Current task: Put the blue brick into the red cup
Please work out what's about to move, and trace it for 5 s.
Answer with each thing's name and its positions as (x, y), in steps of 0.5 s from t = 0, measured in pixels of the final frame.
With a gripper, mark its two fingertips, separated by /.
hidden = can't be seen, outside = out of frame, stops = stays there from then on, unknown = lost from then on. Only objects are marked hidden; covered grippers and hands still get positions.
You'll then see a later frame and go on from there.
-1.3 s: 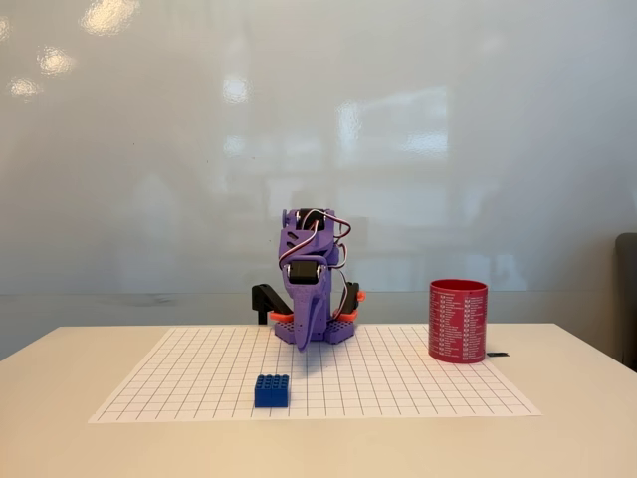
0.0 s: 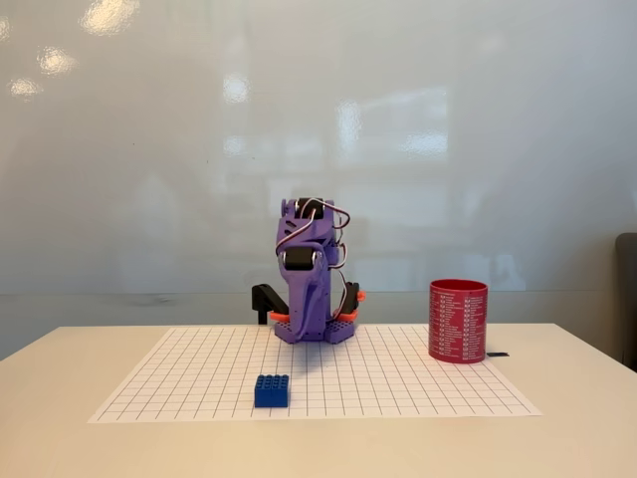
blue brick: (272, 391) (272, 391) (272, 391) (272, 391) (272, 391) (272, 391) (272, 391) (270, 383) (268, 373) (266, 363) (341, 206)
gripper: (299, 339)/(299, 339) (302, 257)/(302, 257) (271, 350)/(271, 350) (284, 349)/(281, 352) (302, 340)/(289, 383) (302, 341)/(299, 389) (293, 334)/(279, 391) (293, 364)/(283, 426) (281, 377)/(280, 392) (272, 366)/(268, 376) (335, 226)/(342, 214)

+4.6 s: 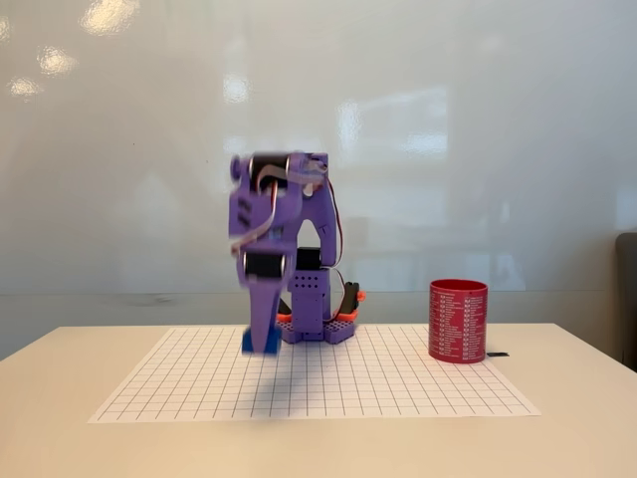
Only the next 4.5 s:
blue brick: (261, 341) (365, 212) (461, 239) (461, 259) (462, 280) hidden hidden hidden hidden hidden
gripper: (268, 341)/(264, 347) (374, 227)/(386, 216) (459, 248)/(479, 243) (460, 272)/(482, 269) (451, 290)/(474, 289) (443, 290)/(479, 290) (450, 280)/(450, 280) (455, 175)/(455, 175) (297, 174)/(297, 174) (313, 303)/(313, 303)

